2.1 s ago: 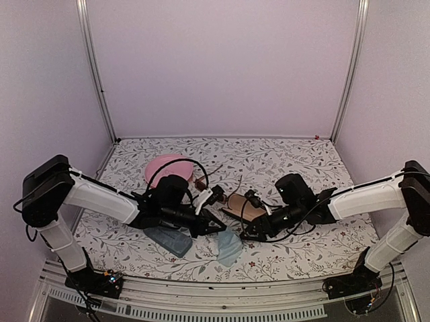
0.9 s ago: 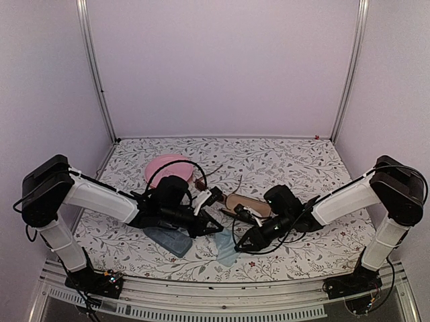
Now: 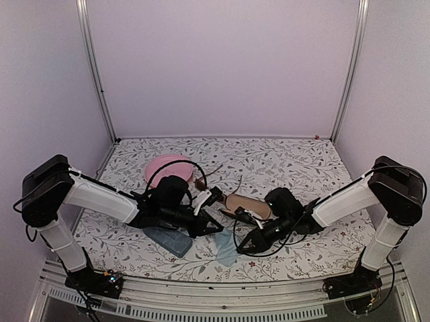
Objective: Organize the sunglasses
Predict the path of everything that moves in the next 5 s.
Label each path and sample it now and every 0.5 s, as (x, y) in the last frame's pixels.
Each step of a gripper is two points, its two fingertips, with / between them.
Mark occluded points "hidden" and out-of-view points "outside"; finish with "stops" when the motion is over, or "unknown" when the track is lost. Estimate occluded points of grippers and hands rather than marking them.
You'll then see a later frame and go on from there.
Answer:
light blue cleaning cloth: (226, 248) (226, 248) (227, 241) (228, 236) (230, 240) (232, 256) (232, 255) (232, 248) (234, 242) stops
robot's left gripper: (221, 228)/(221, 228) (221, 228)/(221, 228) (220, 222)/(220, 222) (214, 221)/(214, 221) (216, 225)/(216, 225) (215, 244)/(215, 244) (217, 244)/(217, 244) (217, 232)/(217, 232) (218, 225)/(218, 225) (221, 224)/(221, 224) (222, 226)/(222, 226)
robot's right gripper: (238, 251)/(239, 250) (238, 251)/(238, 251) (242, 241)/(242, 241) (252, 235)/(252, 235) (256, 236)/(256, 236) (258, 251)/(258, 251) (257, 246)/(257, 246) (255, 233)/(255, 233) (254, 225)/(254, 225) (256, 225)/(256, 225) (258, 231)/(258, 230)

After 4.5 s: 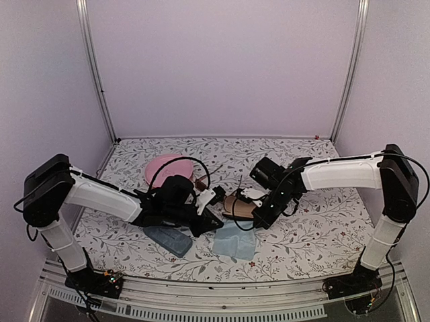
light blue cleaning cloth: (235, 240) (236, 242) (236, 244) (234, 247) (233, 249) (232, 248) (232, 248) (232, 248) (233, 248) (236, 247) (239, 247)
robot's left gripper: (221, 224)/(221, 224) (222, 227)/(222, 227) (222, 229)/(222, 229) (218, 237)/(218, 237) (218, 243)/(218, 243) (216, 245)/(217, 248) (211, 248)/(214, 254) (218, 244)/(221, 250) (221, 249)/(224, 254) (220, 253)/(223, 257) (223, 227)/(227, 233)
robot's right gripper: (256, 225)/(256, 225) (258, 231)/(258, 231) (258, 237)/(258, 236) (254, 245)/(254, 245) (253, 251)/(253, 251) (251, 255)/(254, 253) (250, 259)/(254, 255) (239, 254)/(242, 252) (244, 255)/(248, 254) (250, 249)/(254, 247) (258, 231)/(264, 229)

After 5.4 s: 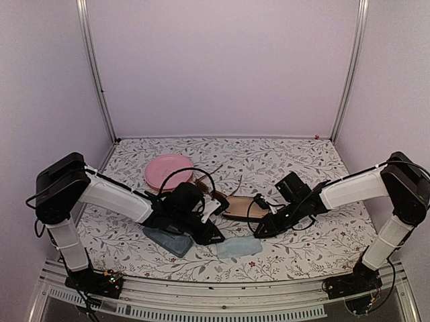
light blue cleaning cloth: (239, 247) (239, 247) (239, 247) (240, 245) (248, 231) (249, 222) (248, 217) stops
robot's left gripper: (219, 234)/(223, 239) (218, 239)/(222, 243) (220, 242)/(220, 242) (220, 241)/(220, 241) (232, 224)/(232, 224) (233, 208)/(233, 208) (232, 206)/(232, 206) (230, 211)/(230, 211) stops
robot's right gripper: (255, 235)/(261, 233) (253, 237)/(257, 235) (254, 236)/(255, 236) (256, 233)/(256, 233) (264, 227)/(264, 227) (269, 207)/(269, 207) (265, 205)/(265, 205) (264, 208)/(264, 208) stops

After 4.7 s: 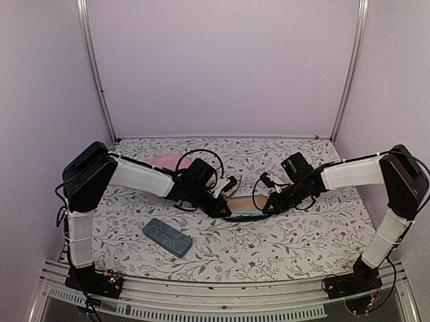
robot's left gripper: (229, 214)/(229, 214) (227, 213)/(229, 214) (226, 211)/(230, 214) (229, 207)/(233, 210) (237, 213)/(241, 216) (234, 217)/(239, 221) (231, 200)/(236, 204) (206, 177)/(216, 182) (205, 172)/(215, 177) (202, 173)/(212, 179) (201, 176)/(208, 179)

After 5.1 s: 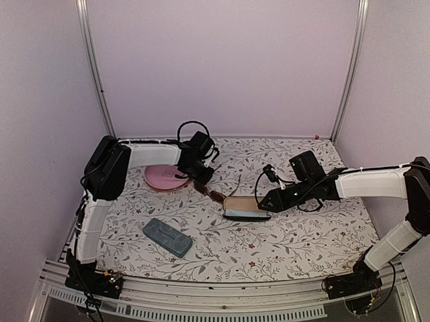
brown sunglasses: (215, 187) (216, 189) (211, 182) (206, 176) (204, 186) (205, 191) (204, 195) (203, 200) (205, 199) stops
robot's left gripper: (201, 176)/(207, 180) (203, 178)/(204, 179) (197, 169)/(197, 169) (185, 157)/(185, 157) (190, 174)/(190, 174) (195, 176)/(195, 176) (194, 182)/(194, 182) (193, 185)/(193, 185) (197, 180)/(198, 180) stops
robot's right gripper: (259, 207)/(264, 205) (259, 207)/(264, 205) (259, 204)/(265, 202) (253, 190)/(259, 188) (229, 192)/(235, 191) (223, 198)/(227, 197) (223, 206)/(228, 204) (227, 198)/(239, 194) (217, 212)/(225, 213) (214, 219)/(218, 221) (215, 220)/(217, 222)

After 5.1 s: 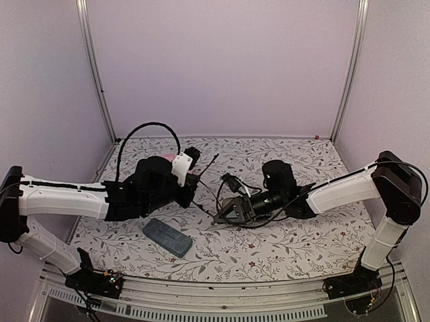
brown sunglasses: (204, 196) (203, 196) (204, 198) (204, 199) (204, 200) (204, 201) (204, 203) (204, 206) (204, 209) (206, 218) (209, 224)
robot's left gripper: (198, 179)/(198, 179) (191, 179)/(196, 183) (181, 177)/(195, 184) (183, 181)/(202, 188) (182, 178)/(203, 182) (179, 182)/(200, 186) (178, 188)/(198, 192) (176, 187)/(196, 193) (176, 180)/(190, 190) (193, 194)/(199, 205) (198, 205)/(199, 211)
robot's right gripper: (215, 220)/(217, 222) (216, 222)/(219, 223) (217, 224)/(222, 223) (216, 224)/(221, 222) (211, 224)/(217, 220) (210, 226)/(217, 221) (212, 220)/(219, 215) (215, 222)/(222, 215) (218, 232)/(223, 223) (225, 242)/(228, 231) (231, 244)/(232, 233)

